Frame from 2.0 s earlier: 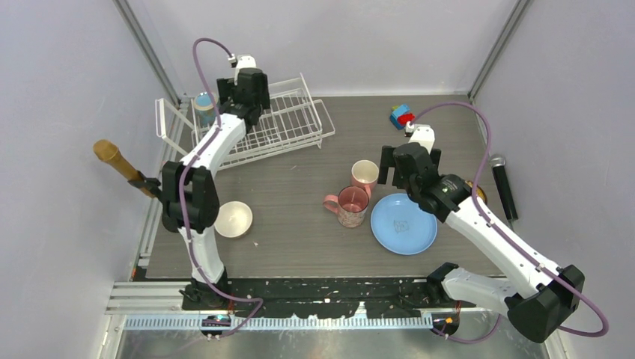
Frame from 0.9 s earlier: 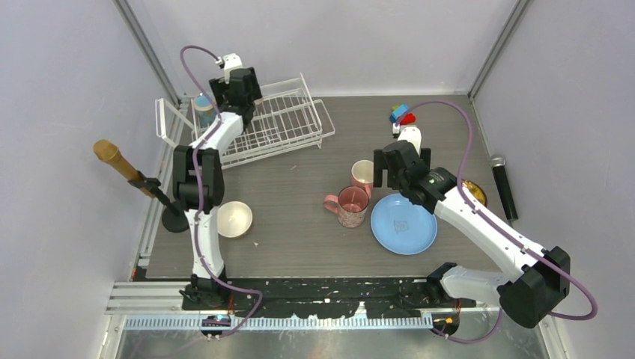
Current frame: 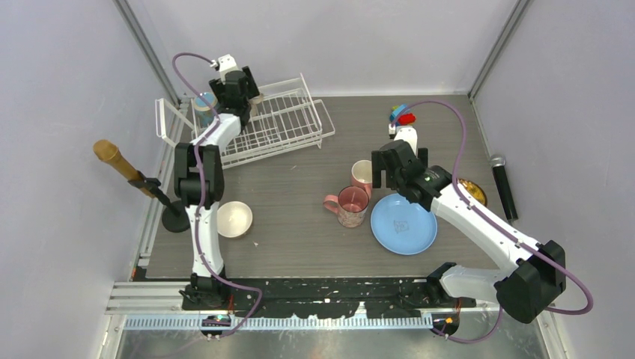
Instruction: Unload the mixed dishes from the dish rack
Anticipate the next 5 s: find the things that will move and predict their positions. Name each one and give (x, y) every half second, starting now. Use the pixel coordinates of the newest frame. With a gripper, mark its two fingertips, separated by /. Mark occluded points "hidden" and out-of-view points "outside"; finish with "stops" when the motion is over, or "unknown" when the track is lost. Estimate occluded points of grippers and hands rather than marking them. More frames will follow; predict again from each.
cream patterned mug: (245, 103) (247, 103) (246, 102) (245, 99) (251, 98) (266, 105) (280, 114) (287, 121) (288, 127) (294, 130) (309, 129)
robot's left gripper: (226, 93)/(247, 84) (231, 93)/(252, 84) (226, 92)/(248, 82) (224, 88)/(246, 78) (227, 78)/(251, 69) (244, 90)/(267, 84) (259, 91)/(281, 89) (271, 96)/(292, 95) (278, 96)/(298, 97) (273, 91)/(297, 93) (250, 120)/(277, 126)
robot's right gripper: (380, 176)/(412, 175) (381, 175)/(412, 174) (382, 174)/(414, 172) (375, 172)/(406, 170) (340, 168)/(365, 159) (299, 148)/(314, 130) (297, 133)/(309, 115) (297, 133)/(306, 119) (300, 134)/(303, 130) (303, 143)/(306, 141) (318, 147)/(321, 150)

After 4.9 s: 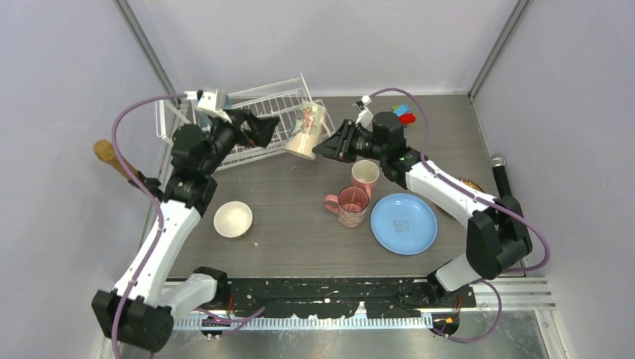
cream patterned mug: (307, 130) (318, 127) (314, 126) (308, 138) (301, 152) (296, 168) (311, 167) (319, 167) stops
robot's left gripper: (251, 110)/(278, 117) (268, 143)/(288, 148) (287, 145)/(301, 147) (292, 139)/(294, 139) (282, 157)/(283, 157) (277, 168)/(279, 168) (293, 169)/(294, 168) (302, 169)/(303, 169) (301, 162)/(316, 159) (277, 149)/(308, 145) (221, 125)/(251, 116)
robot's right gripper: (315, 149)/(317, 151) (322, 145)/(323, 149) (318, 140)/(319, 145) (316, 143)/(317, 147) (325, 148)/(338, 164) (373, 154)/(397, 168) (393, 163)/(419, 176) stops

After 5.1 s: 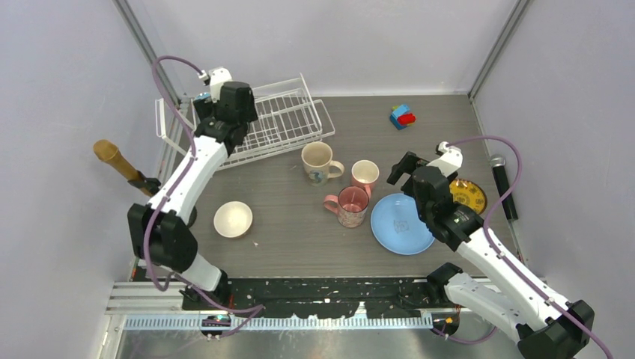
blue mug with yellow inside: (209, 107) hidden hidden hidden hidden hidden hidden (215, 107) hidden (224, 104) (238, 102)
robot's left gripper: (213, 122)/(242, 111) (202, 117)/(227, 105) (196, 120)/(217, 102) (197, 115)/(214, 94) (199, 115)/(213, 94) (197, 113)/(212, 92) (199, 114)/(215, 95) (200, 114)/(216, 96) (204, 115)/(222, 98) (208, 108)/(229, 93) (215, 100)/(238, 86)
robot's right gripper: (394, 167)/(422, 178) (394, 168)/(422, 179) (392, 170)/(421, 180) (387, 172)/(416, 181) (385, 171)/(414, 178) (380, 170)/(410, 176) (378, 169)/(407, 175) (378, 169)/(407, 174) (378, 170)/(407, 175) (378, 169)/(407, 175) (364, 170)/(392, 170)

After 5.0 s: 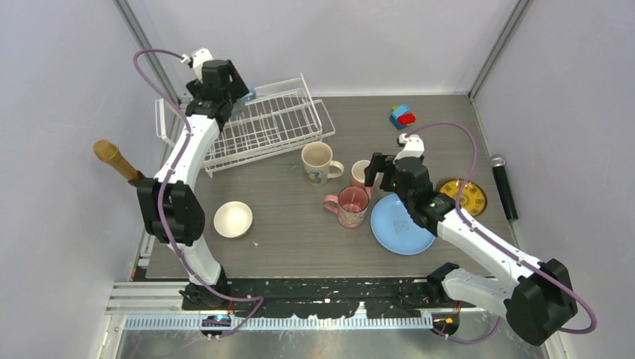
blue mug with yellow inside: (237, 101) (257, 119) (268, 134) (277, 147) (279, 155) (288, 167) (305, 179) (310, 184) (309, 193) (305, 198) (301, 207)
robot's left gripper: (214, 99)/(238, 85) (241, 116)/(266, 107) (254, 123)/(279, 118) (258, 133)/(284, 131) (258, 141)/(285, 140) (265, 149)/(291, 153) (262, 157)/(287, 166) (270, 173)/(290, 182) (284, 189)/(308, 201) (290, 191)/(297, 195) (285, 201)/(286, 202)
robot's right gripper: (366, 170)/(394, 170) (321, 159)/(341, 147) (289, 153)/(303, 133) (284, 162)/(297, 140) (290, 163)/(293, 158) (300, 183)/(304, 180) (319, 168)/(324, 168) (322, 171)/(326, 173) (315, 171)/(320, 174) (312, 178)/(317, 181) (307, 166)/(330, 177)

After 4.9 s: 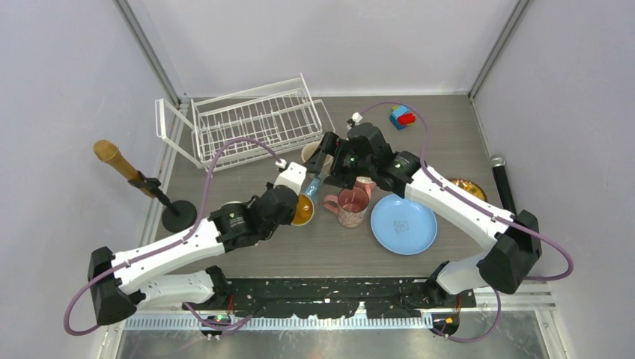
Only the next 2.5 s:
blue mug with yellow inside: (302, 205) (297, 216) (298, 218) (300, 215) (302, 213) (303, 211)
robot's left gripper: (287, 198)/(288, 199) (282, 211)/(283, 211) (283, 215)/(284, 215) (287, 208)/(292, 208) (276, 197)/(306, 201) (230, 186)/(264, 182)
robot's right gripper: (302, 169)/(324, 180) (351, 154)/(375, 163) (381, 154)/(408, 166) (378, 156)/(407, 167) (396, 150)/(424, 165) (406, 155)/(432, 171)

